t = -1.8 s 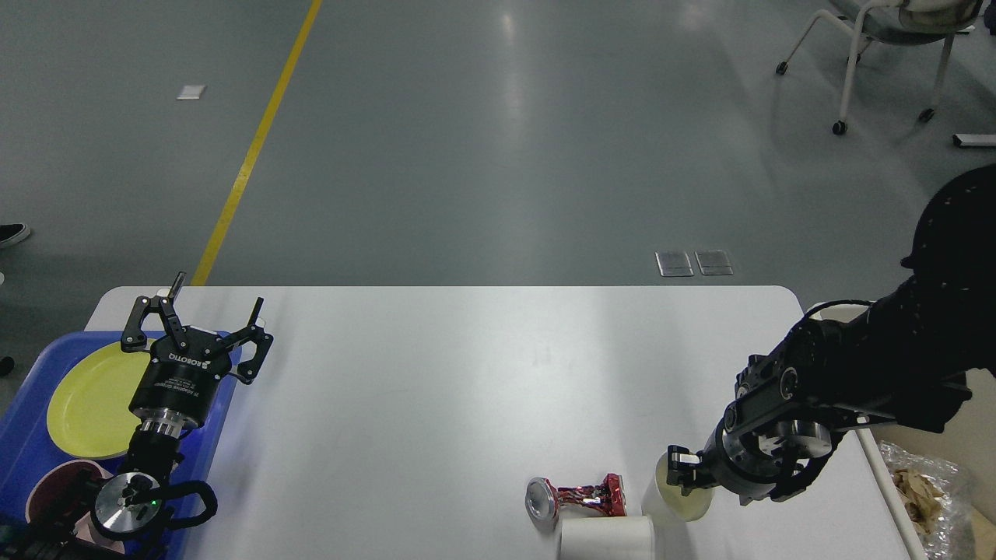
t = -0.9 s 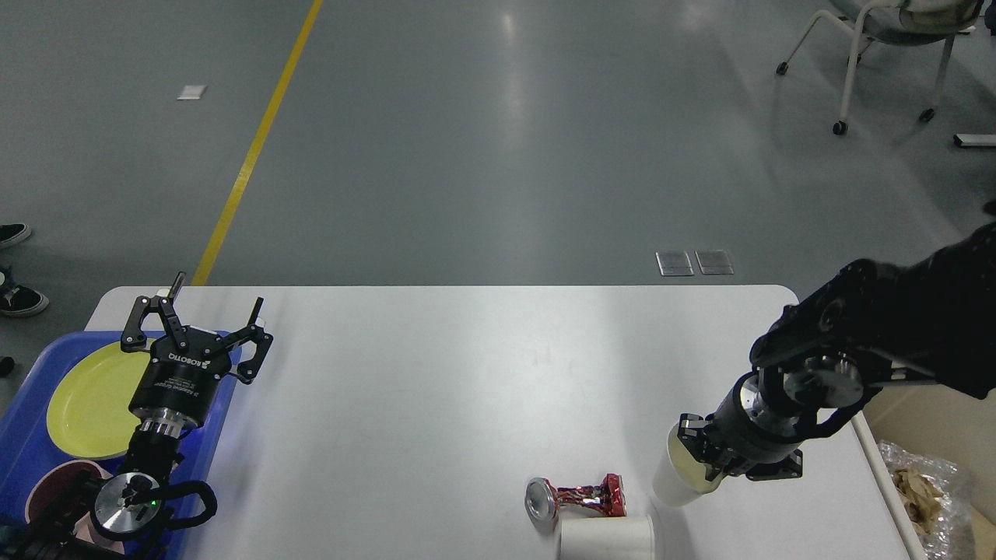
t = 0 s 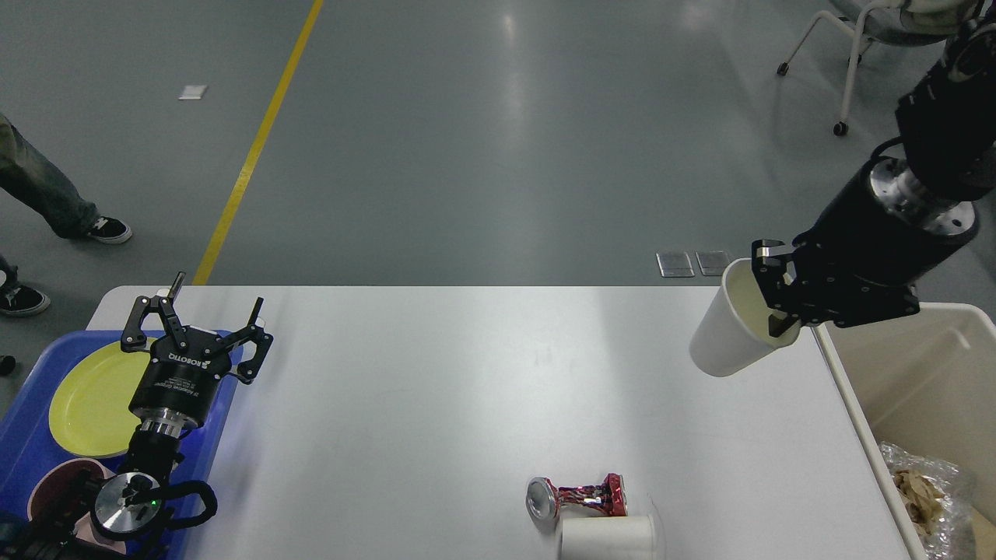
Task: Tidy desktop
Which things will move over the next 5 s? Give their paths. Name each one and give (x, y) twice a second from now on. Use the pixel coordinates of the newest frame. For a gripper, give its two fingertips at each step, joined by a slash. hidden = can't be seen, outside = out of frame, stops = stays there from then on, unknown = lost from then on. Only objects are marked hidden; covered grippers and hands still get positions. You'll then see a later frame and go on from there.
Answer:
white paper cup: (739, 319) (925, 354) (980, 435) (969, 479) (946, 525) (940, 534) stops
robot's right gripper: (765, 326)/(765, 326) (991, 353)/(991, 353) outside outside (954, 469)/outside (950, 461)/outside (926, 409)/outside (811, 317)/(895, 339) (757, 293)/(861, 302) (719, 331)/(816, 338) (616, 454)/(687, 449)

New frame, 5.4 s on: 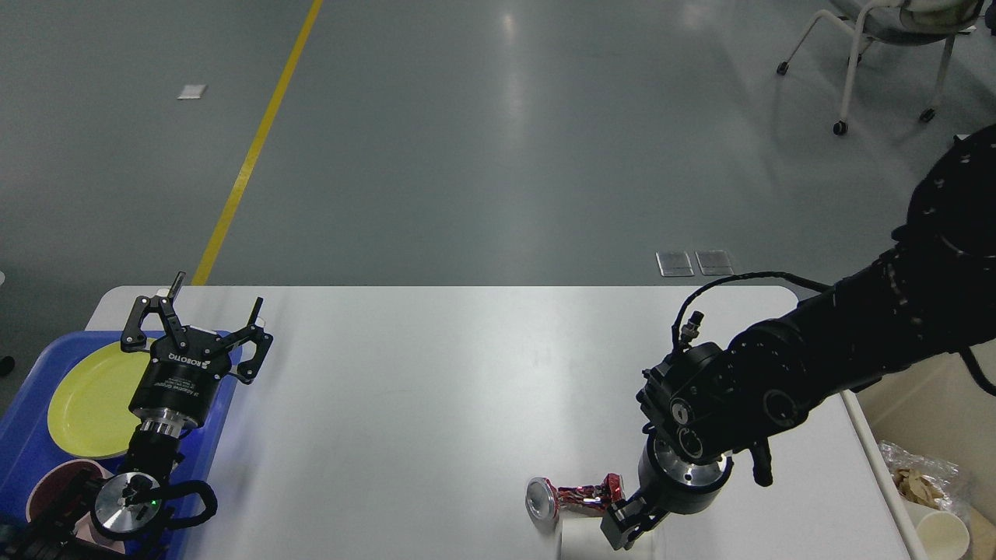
white paper cup: (607, 540) (607, 540) (609, 539) (612, 539) (621, 526) (665, 448) (718, 382) (835, 367) (945, 380) (981, 444) (977, 462)
robot's right gripper: (623, 538)/(673, 506) outside/(630, 513) outside/(625, 510) (607, 555)/(618, 536) outside (639, 482)/(639, 482) (712, 359)/(712, 359) (809, 315)/(809, 315) (949, 363)/(949, 363) (974, 454)/(974, 454) (933, 459)/outside

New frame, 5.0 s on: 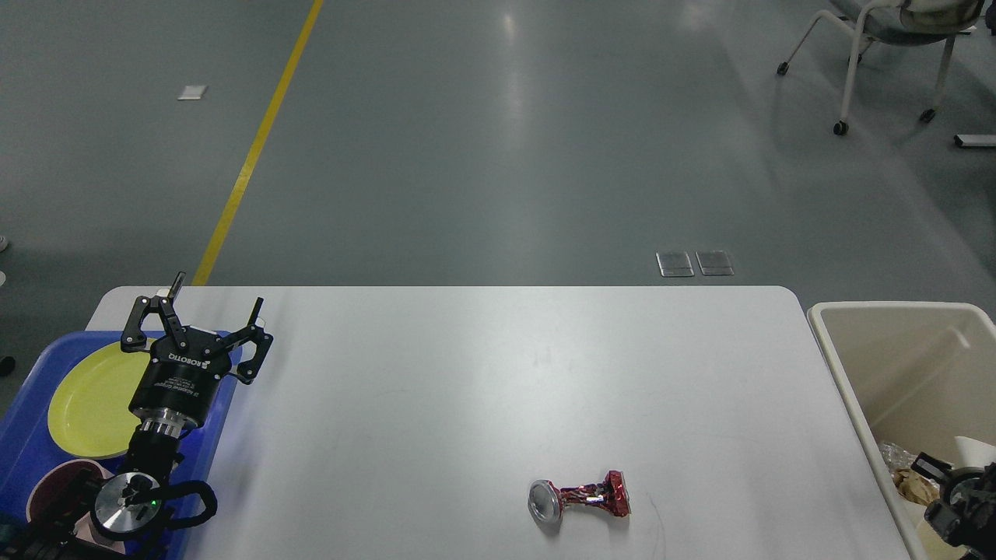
robot's right gripper: (933, 459)/outside (932, 440)/outside (936, 421)/outside (816, 302)/(899, 318) (728, 294)/(826, 298) (698, 317)/(792, 319) (643, 356)/(722, 376) (572, 427)/(620, 484) (580, 449)/(610, 511) (585, 471)/(604, 516) (582, 499)/(582, 499)

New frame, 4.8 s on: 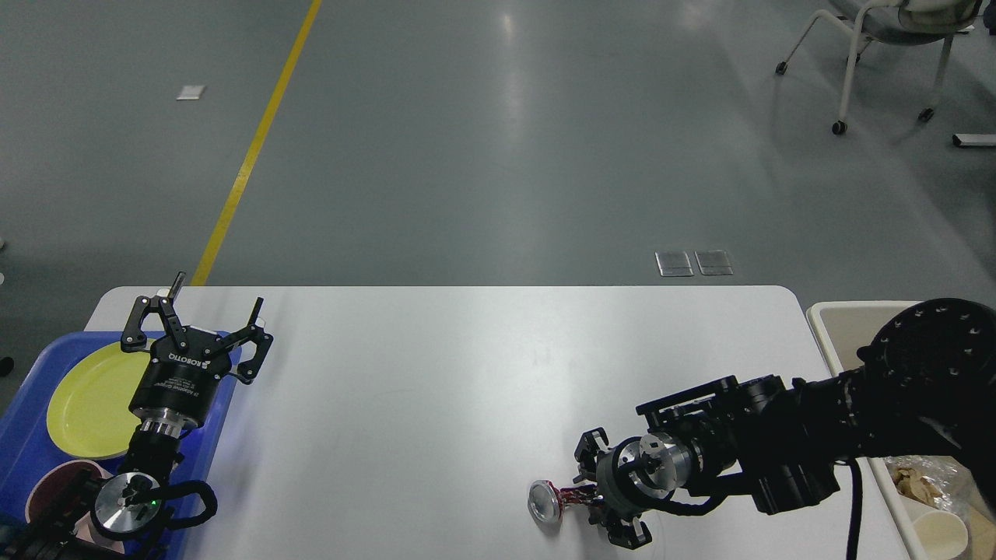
crushed red can: (577, 498) (583, 516) (624, 484) (689, 431) (762, 375) (926, 338) (985, 399) (984, 422) (984, 443) (943, 453) (925, 467)
robot's right gripper: (582, 485)/(591, 507) (586, 510)/(586, 510) (610, 471)/(610, 471) (677, 395)/(677, 395) (737, 332)/(737, 332) (937, 304)/(937, 304) outside (973, 440)/(973, 440) (950, 443)/outside (945, 430)/outside (940, 403)/outside

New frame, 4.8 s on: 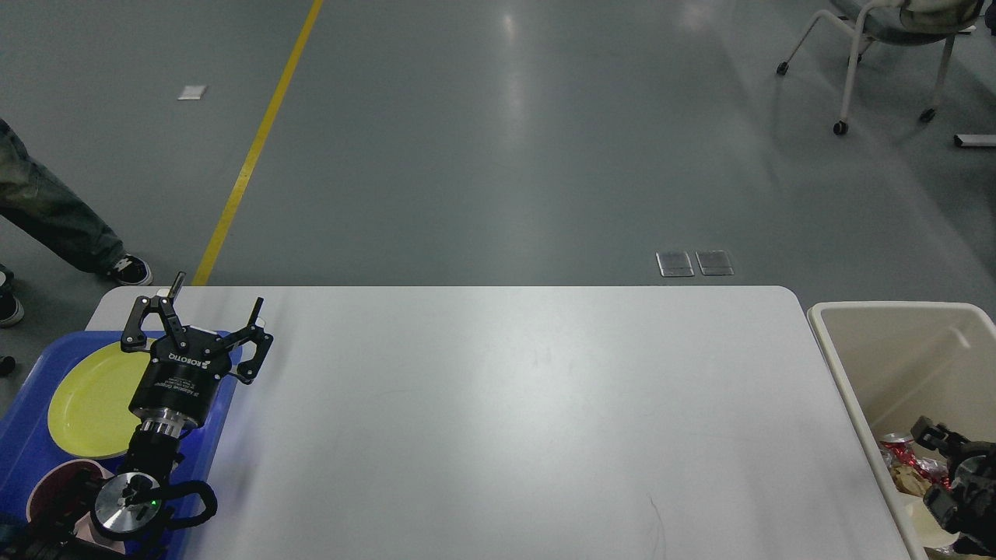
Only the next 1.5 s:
robot's right gripper: (945, 426)/outside (956, 315)/(993, 368) (879, 203)/(840, 258) (864, 221)/(801, 257)

